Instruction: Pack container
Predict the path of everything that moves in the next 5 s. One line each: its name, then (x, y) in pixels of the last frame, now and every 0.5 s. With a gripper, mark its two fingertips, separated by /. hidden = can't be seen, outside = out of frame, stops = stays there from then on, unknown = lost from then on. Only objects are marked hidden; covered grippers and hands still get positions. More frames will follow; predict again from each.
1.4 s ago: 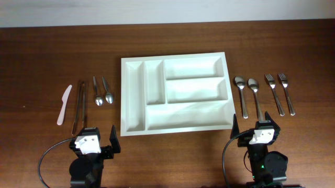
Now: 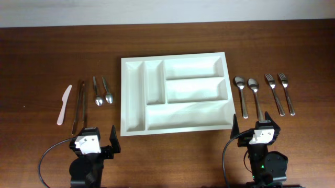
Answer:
robot's right gripper: (235, 115)/(264, 113) (235, 115)/(264, 113) (235, 115)/(264, 113) (235, 115)/(264, 112) (252, 97)/(285, 98) (237, 76)/(265, 70) (230, 80)/(257, 74) (243, 81)/(266, 80) (238, 85)/(255, 84) (238, 89)/(248, 88) (238, 88)/(248, 87)

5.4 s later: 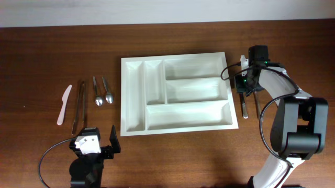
large metal spoon: (242, 96) (241, 95) (247, 83) (230, 70) (215, 81) (199, 91) (196, 94) stops
robot's right gripper: (238, 88)/(248, 87) (239, 89)/(241, 89) (245, 78)/(245, 78) (224, 67)/(224, 67) (198, 83)/(198, 83) (195, 92)/(195, 92) (194, 92)/(200, 76) (240, 75)/(258, 68) (255, 88)/(271, 85) (247, 99)/(263, 97) (253, 98)/(254, 98)

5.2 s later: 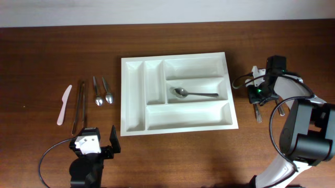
large metal spoon: (254, 100) (259, 85) (225, 77) (201, 84) (203, 95) (203, 96) (203, 96) (203, 96) (203, 96) (202, 96) (199, 97)
robot's right gripper: (253, 98)/(254, 98) (258, 83)/(258, 83) (221, 74)/(221, 74) (199, 84)/(199, 84) (198, 92)/(198, 90) (209, 78)/(217, 61) (264, 69)/(280, 65) (257, 80)/(257, 80) (228, 85)/(228, 85) (226, 89)/(226, 89) (225, 95)/(225, 95)

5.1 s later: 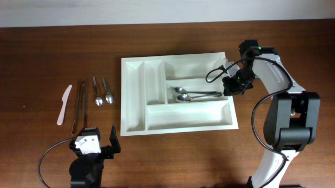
metal fork: hidden (275, 94) (275, 94) (275, 94) (275, 94) (273, 94) (269, 81) (241, 62) (205, 57) (194, 63) (195, 68)
robot's right gripper: (225, 95)/(225, 95) (230, 73)/(230, 73) (269, 68)/(283, 66) (274, 72)/(285, 70) (265, 85)/(274, 83) (268, 84)/(271, 84) (267, 75)/(270, 75) (231, 45)/(234, 43) (186, 58)/(186, 55) (183, 67)/(182, 63) (188, 72)/(189, 52)

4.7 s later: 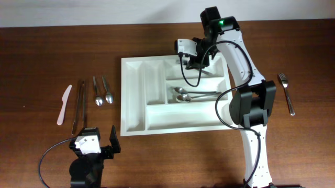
metal fork: (287, 93) (287, 93) (287, 93) (287, 93) (287, 93) (286, 93) (286, 93) (284, 93) (263, 52) (232, 52) (198, 63)
robot's right gripper: (186, 69)/(186, 58) (195, 65)/(201, 45) (264, 49)/(287, 43) (287, 75)/(305, 76) (277, 90)/(291, 91) (281, 90)/(287, 90) (284, 90)/(289, 90) (283, 89)/(284, 89) (265, 45)/(265, 45) (204, 50)/(204, 50) (193, 67)/(193, 66)

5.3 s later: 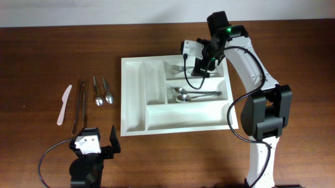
robot's left gripper: (86, 129)/(113, 126) (86, 129)/(113, 126) (86, 129)/(113, 126) (82, 129)/(110, 126) (68, 107)/(102, 107) (86, 81)/(113, 83) (80, 78)/(106, 72) (85, 88)/(104, 83) (89, 91)/(104, 87) (92, 89)/(100, 87) (95, 94)/(103, 93)
robot's right gripper: (192, 74)/(194, 53) (234, 35)/(259, 28) (240, 33)/(266, 30) stops

